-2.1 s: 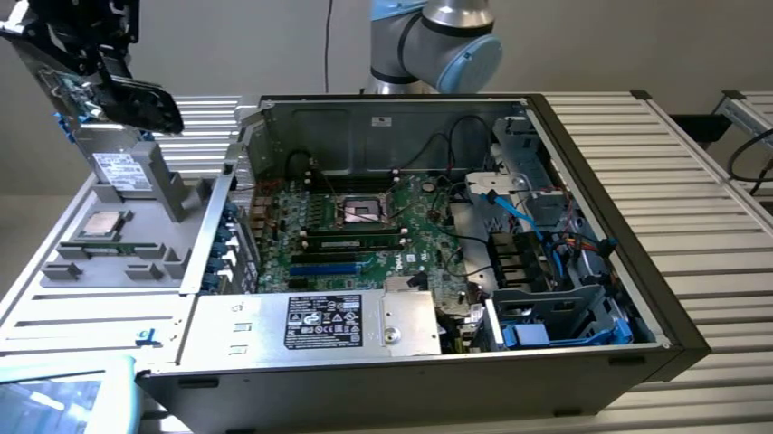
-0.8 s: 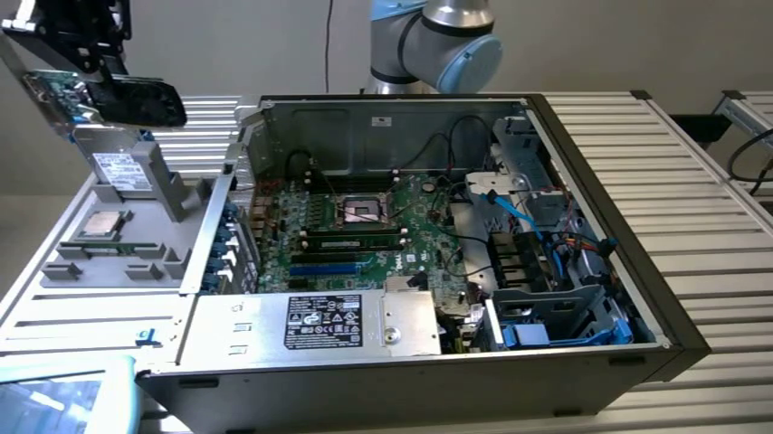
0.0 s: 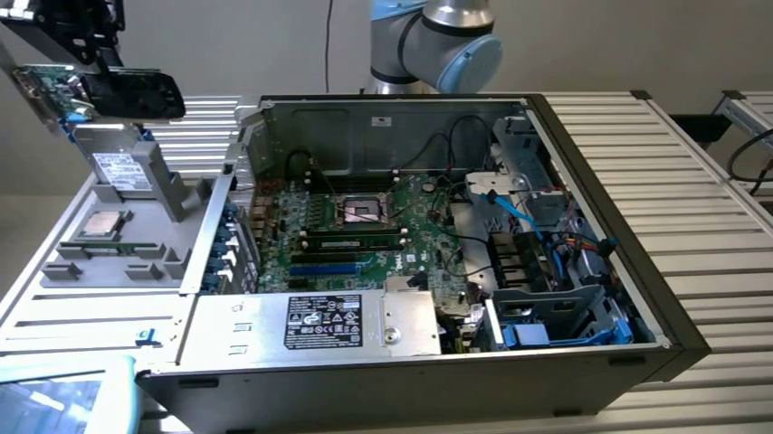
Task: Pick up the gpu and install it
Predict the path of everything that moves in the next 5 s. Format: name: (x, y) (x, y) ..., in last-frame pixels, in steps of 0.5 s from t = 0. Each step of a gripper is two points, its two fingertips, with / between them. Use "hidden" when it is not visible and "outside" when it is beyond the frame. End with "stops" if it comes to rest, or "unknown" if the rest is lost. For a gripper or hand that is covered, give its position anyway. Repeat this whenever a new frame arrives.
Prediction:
green graphics card with black cooler: (101, 93) (99, 91) (102, 89) (123, 88) (144, 88) (165, 87) (187, 87) (209, 88) (231, 88) (251, 88) (272, 88)
gripper: (117, 85)/(109, 94) (115, 80)/(106, 89) (119, 79)/(111, 88) (141, 79)/(133, 88) (162, 78)/(155, 87) (183, 78)/(176, 87) (204, 78)/(199, 87) (226, 78)/(221, 87) (248, 78)/(244, 87) (269, 78)/(266, 87) (291, 78)/(288, 87)

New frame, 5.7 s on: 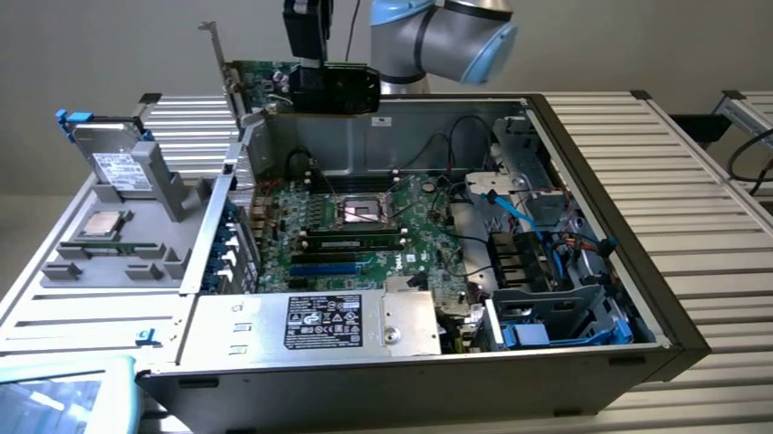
green graphics card with black cooler: (301, 88) (305, 88) (309, 88) (314, 88) (318, 88) (319, 96) (320, 106) (321, 116) (321, 125) (322, 136) (323, 147)
gripper: (316, 77)/(313, 86) (328, 78)/(326, 86) (331, 78)/(330, 86) (331, 78)/(330, 86) (331, 78)/(330, 86) (331, 81)/(330, 90) (332, 92)/(330, 102) (332, 105)/(331, 115) (333, 115)/(332, 126) (334, 123)/(333, 134) (335, 133)/(333, 144)

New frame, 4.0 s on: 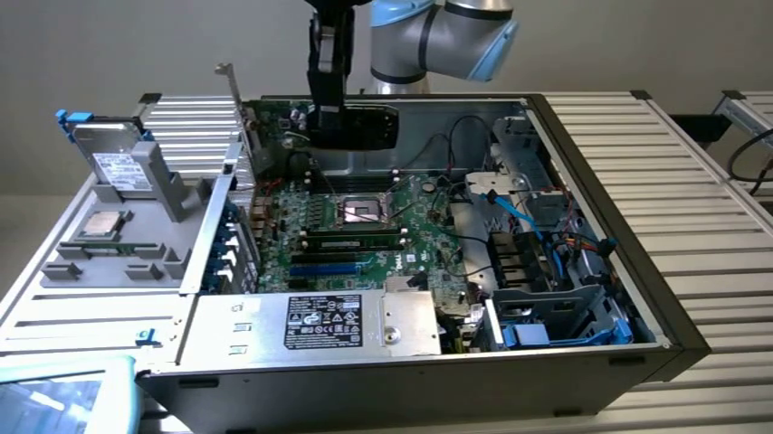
green graphics card with black cooler: (321, 125) (322, 136) (323, 147) (323, 159) (324, 170) (324, 180) (324, 189) (324, 195) (324, 199) (324, 201) (324, 208)
gripper: (333, 115)/(332, 126) (334, 123)/(333, 134) (335, 133)/(333, 144) (336, 147)/(334, 159) (336, 160)/(335, 172) (337, 172)/(335, 184) (337, 180)/(336, 192) (338, 186)/(336, 199) (337, 191)/(336, 203) (338, 191)/(336, 204) (338, 200)/(337, 212)

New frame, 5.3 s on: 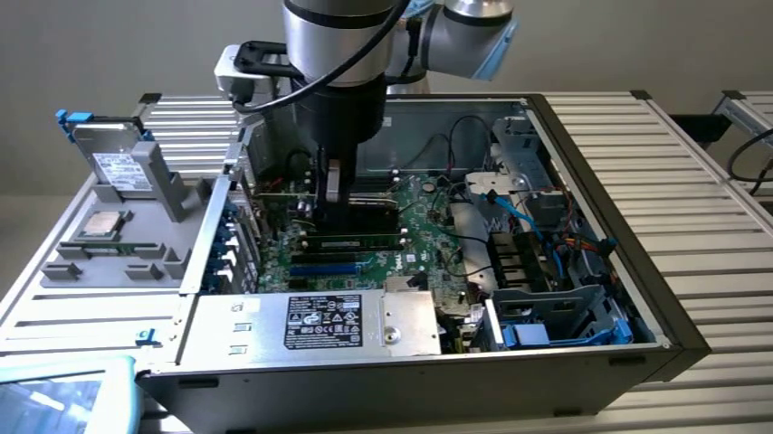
green graphics card with black cooler: (325, 213) (325, 221) (321, 226) (319, 229) (317, 232) (316, 235) (316, 238) stops
gripper: (338, 205)/(337, 217) (339, 211)/(337, 224) (336, 216)/(335, 229) (332, 222)/(331, 235) (332, 222)/(331, 235) (332, 226)/(331, 239) (332, 231)/(331, 244) (331, 235)/(330, 248) stops

